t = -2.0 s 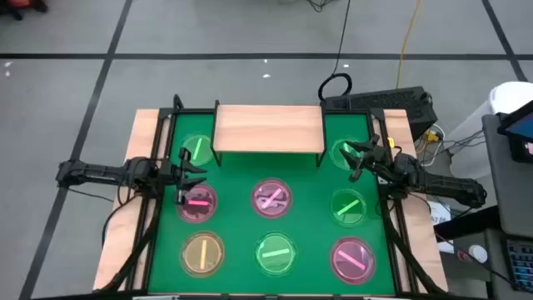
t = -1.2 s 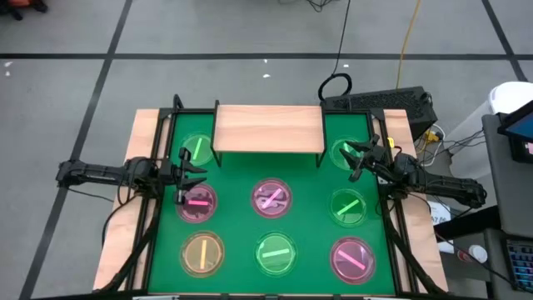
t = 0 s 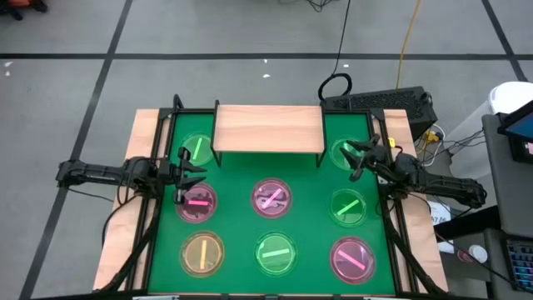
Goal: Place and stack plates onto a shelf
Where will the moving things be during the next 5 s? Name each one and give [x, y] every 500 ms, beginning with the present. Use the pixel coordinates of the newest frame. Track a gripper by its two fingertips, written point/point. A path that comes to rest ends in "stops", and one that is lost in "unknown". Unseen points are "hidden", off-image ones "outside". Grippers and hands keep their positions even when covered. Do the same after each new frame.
robot's right gripper: [339, 149]/[343, 142] [345, 144]/[347, 139] [343, 154]/[343, 147] [331, 161]/[333, 153] [330, 170]/[334, 163] [336, 165]/[341, 159] [338, 164]/[341, 160] [340, 162]/[340, 162] [338, 158]/[338, 158] [336, 162]/[337, 161] [338, 167]/[343, 160]

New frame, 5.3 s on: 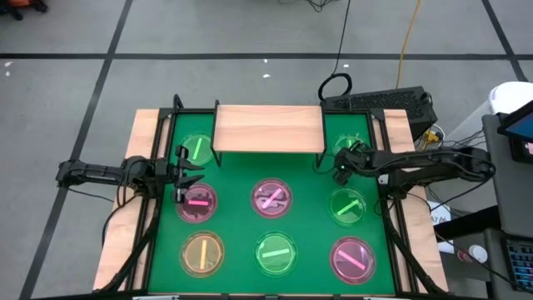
green translucent plate: [349, 149] [350, 146] [351, 143] [352, 122] [333, 115] [306, 121] [296, 126] stops
robot's left gripper: [205, 170]/[204, 177] [205, 170]/[204, 177] [205, 170]/[204, 177] [205, 170]/[204, 177] [205, 170]/[204, 177] [205, 170]/[204, 177] [205, 170]/[204, 177] [203, 168]/[202, 175] [203, 168]/[202, 175] [203, 168]/[202, 175] [203, 156]/[204, 163]
robot's right gripper: [341, 164]/[346, 158] [345, 160]/[346, 160] [340, 151]/[340, 151] [342, 132]/[342, 132] [327, 121]/[327, 121] [297, 133]/[297, 133] [287, 141]/[287, 141] [285, 143]/[286, 140] [286, 151]/[288, 145] [304, 168]/[305, 161] [311, 168]/[312, 162]

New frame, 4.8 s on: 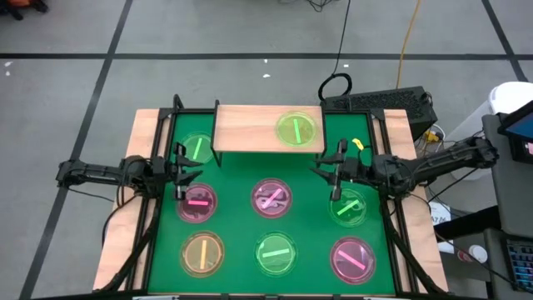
green translucent plate: [197, 149] [197, 149] [197, 149] [197, 149] [197, 149] [197, 149] [197, 149] [197, 149] [196, 148] [196, 130] [197, 101]
robot's left gripper: [203, 164]/[203, 171] [210, 153]/[212, 159] [213, 152]/[215, 159] [205, 154]/[208, 160] [203, 159]/[206, 164] [206, 163]/[208, 168] [203, 162]/[205, 167] [202, 161]/[204, 166] [202, 162]/[202, 163] [198, 145]/[198, 145] [200, 118]/[200, 119]
robot's right gripper: [310, 167]/[311, 161] [311, 169]/[312, 163] [311, 169]/[312, 163] [312, 169]/[313, 162] [313, 166]/[315, 159] [318, 153]/[321, 147] stops

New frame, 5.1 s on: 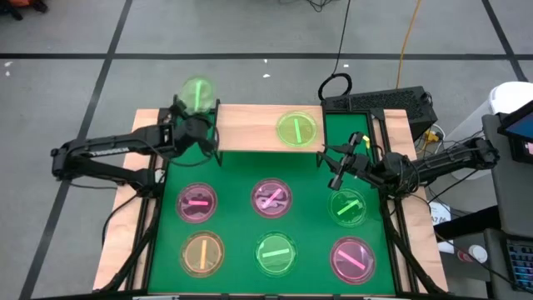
green translucent plate: [197, 95] [243, 95] [284, 106] [299, 126] stops
robot's left gripper: [207, 113]/[207, 113] [251, 111]/[251, 111] [283, 128]/[283, 128] [287, 141]/[286, 143] [287, 134]/[286, 137] [281, 123]/[280, 131] [251, 119]/[253, 128] [240, 123]/[244, 131] [248, 133]/[251, 141] [249, 139]/[252, 148] [249, 139]/[252, 148]
robot's right gripper: [319, 151]/[321, 145] [319, 154]/[321, 148] [334, 151]/[336, 144] [334, 150]/[337, 144] [334, 150]/[337, 144] [333, 151]/[336, 144] [336, 143]/[340, 137] [336, 143]/[339, 137] [333, 144]/[337, 139] [325, 156]/[327, 151] [323, 165]/[325, 160]

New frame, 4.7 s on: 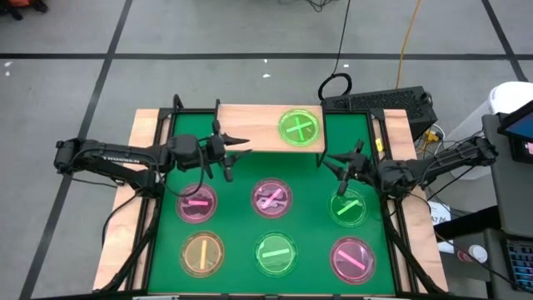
robot's left gripper: [249, 141]/[252, 150] [249, 141]/[251, 149] [250, 151]/[252, 159] [256, 155]/[258, 163] stops
robot's right gripper: [323, 161]/[326, 156] [320, 174]/[322, 168] [319, 182]/[319, 176] [318, 180]/[319, 175] [320, 177]/[322, 172] [315, 175]/[317, 171] [319, 189]/[321, 185] [327, 205]/[329, 200] [336, 223]/[338, 218] [338, 223]/[341, 219] [342, 219]/[343, 219]

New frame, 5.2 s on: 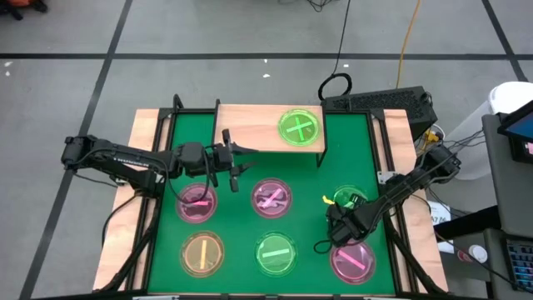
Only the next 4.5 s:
green translucent plate: [350, 204] [334, 196] [311, 163] [304, 142] [301, 130] stops
robot's left gripper: [259, 152]/[260, 161] [258, 151]/[260, 161] [258, 151]/[260, 160] [258, 148]/[260, 157] [257, 146]/[259, 156] [256, 143]/[259, 153] stops
robot's right gripper: [342, 219]/[343, 219] [330, 210]/[330, 210] [309, 178]/[309, 178] [296, 142]/[296, 142] [294, 148]/[294, 148] [298, 146]/[298, 146] [300, 146]/[300, 146] [296, 145]/[296, 145] [298, 140]/[298, 140] [290, 144]/[291, 140]

